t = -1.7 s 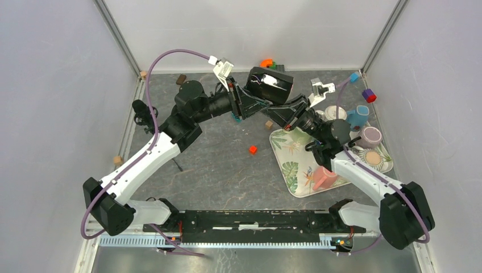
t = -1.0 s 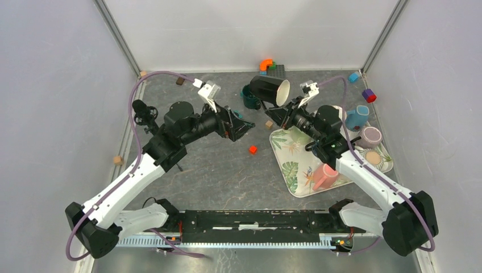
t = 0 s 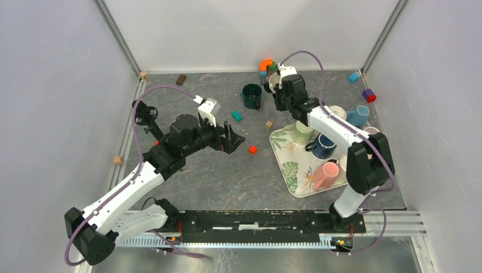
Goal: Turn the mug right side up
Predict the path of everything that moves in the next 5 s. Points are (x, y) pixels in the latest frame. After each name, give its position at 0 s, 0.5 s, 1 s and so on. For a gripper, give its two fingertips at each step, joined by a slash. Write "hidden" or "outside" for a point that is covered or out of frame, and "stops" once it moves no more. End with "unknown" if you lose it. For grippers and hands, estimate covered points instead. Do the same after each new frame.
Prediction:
black mug with cream interior: (275, 84) (275, 89) stops
robot's left gripper: (227, 130)/(244, 138) (225, 132)/(242, 139) (225, 133)/(242, 140) (225, 134)/(242, 141) (226, 135)/(243, 142) (226, 135)/(243, 142) (219, 133)/(238, 139) (233, 140)/(250, 147) (257, 151)/(274, 162) (297, 169)/(315, 184) (311, 177)/(325, 189)
robot's right gripper: (278, 101)/(281, 100) (278, 100)/(281, 100) (278, 109)/(281, 109) (279, 110)/(281, 109) (278, 110)/(281, 109) (275, 107)/(281, 106) (277, 101)/(291, 99) (290, 114)/(308, 113) (307, 127)/(330, 129) (326, 120)/(351, 126) (351, 113)/(376, 123)

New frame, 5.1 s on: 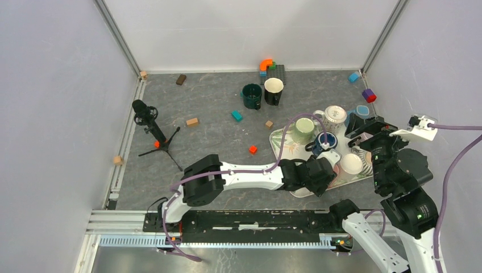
salmon pink mug: (326, 175) (325, 176) (322, 176) (315, 172) (295, 139) (269, 105) (269, 95) (277, 89) (281, 92) (283, 93) (278, 92)
robot's left gripper: (313, 177)/(324, 187) (316, 178)/(323, 184) (318, 178)/(320, 179) (304, 176)/(306, 178) (286, 145)/(288, 147) (260, 115)/(263, 115) (262, 106)/(264, 107) (271, 100)/(274, 101) (276, 105)/(278, 106) (277, 106)/(278, 106) (269, 105)/(282, 110)
robot's right gripper: (353, 111)/(378, 121) (351, 110)/(376, 120) (346, 109)/(370, 118) (338, 109)/(363, 115) (312, 112)/(334, 112) (276, 129)/(288, 123) (270, 130)/(274, 125) (274, 123)/(271, 116) (275, 117)/(271, 113) (273, 114)/(273, 114) (270, 113)/(270, 112)

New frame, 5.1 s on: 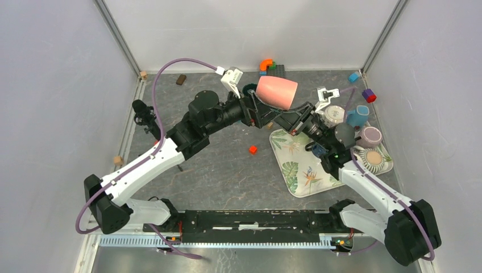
salmon pink mug: (276, 92) (276, 91) (266, 92) (253, 105) (247, 111) (243, 111) (243, 112) (244, 114) (239, 109) stops
small teal block: hidden hidden (236, 115) (236, 115) (235, 114) (232, 112) (232, 112) (232, 112) (227, 108) stops
robot's left gripper: (267, 105)/(282, 110) (239, 112)/(258, 117) (217, 122)/(237, 126) (205, 125)/(226, 130) (195, 127)/(217, 132) (194, 128)/(216, 132) (196, 128)/(218, 133) stops
robot's right gripper: (269, 113)/(270, 112) (272, 109)/(274, 108) (267, 110)/(269, 109) (258, 121)/(260, 120) (256, 128)/(257, 127) (251, 123)/(252, 122) (253, 124)/(254, 123) (252, 126)/(254, 125) (247, 122)/(248, 121) stops

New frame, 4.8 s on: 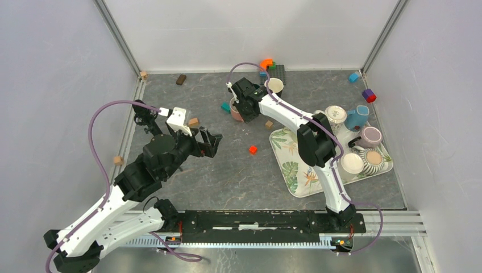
robot's left gripper: (199, 129)/(221, 134) (200, 129)/(222, 134) (204, 129)/(226, 135) (217, 130)/(237, 138) (227, 132)/(246, 141) stops
robot's right gripper: (248, 121)/(249, 120) (243, 120)/(251, 116) (244, 117)/(261, 108) (267, 125)/(288, 118) (294, 141)/(317, 142) (302, 140)/(322, 152) (312, 138)/(324, 155) (310, 141)/(319, 154) (312, 154)/(316, 159) (315, 157)/(321, 161) (317, 154)/(323, 158)

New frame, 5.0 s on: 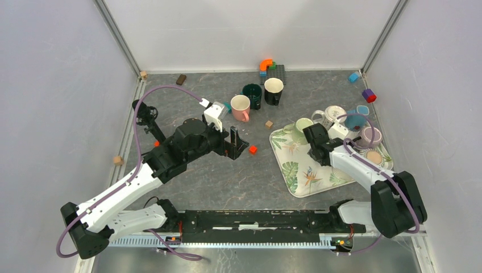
navy blue mug: hidden hidden (322, 146) (317, 143) (310, 126) (293, 106) (274, 93) (263, 93) (261, 92) stops
robot's left gripper: (230, 133)/(248, 143) (230, 134)/(248, 143) (233, 140)/(250, 150) (239, 148)/(255, 155) (244, 147)/(258, 151) (252, 136)/(262, 132) (261, 127)/(266, 121) (262, 118)/(264, 114) (261, 113)/(262, 110) (257, 112)/(257, 109) (256, 110)/(256, 108)
robot's right gripper: (317, 153)/(324, 158) (319, 152)/(321, 154) (316, 150)/(319, 151) (311, 151)/(313, 153) (308, 135)/(310, 136) (287, 118)/(289, 119) (270, 105)/(271, 106) (262, 108)/(262, 108) (260, 106)/(260, 107) (258, 107)/(258, 108) (255, 108)/(255, 109)

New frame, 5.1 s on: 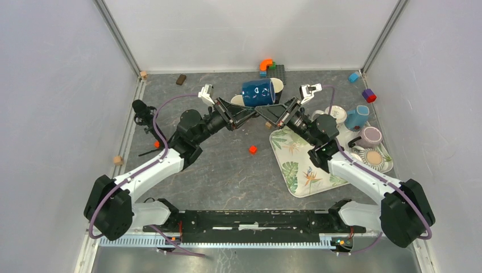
navy blue mug: (258, 94) (255, 98) (249, 105) (241, 116) (232, 125) (224, 132) (224, 137) (223, 135) (222, 130) (220, 121) (217, 113)
robot's left gripper: (255, 110)/(256, 108) (251, 114)/(252, 112) (243, 118)/(244, 116) (236, 128)/(238, 127) (226, 136)/(228, 135) (222, 144)/(224, 144) (222, 148)/(224, 147) (218, 146)/(221, 146) (219, 137)/(222, 137) (214, 127)/(217, 126) (214, 114)/(221, 113)
robot's right gripper: (255, 108)/(255, 109) (253, 113)/(253, 114) (249, 121)/(251, 123) (242, 132)/(246, 134) (230, 140)/(234, 141) (227, 147)/(232, 149) (228, 151)/(235, 152) (237, 147)/(244, 146) (248, 126)/(264, 122) (266, 120)/(287, 115) (275, 125)/(298, 118)

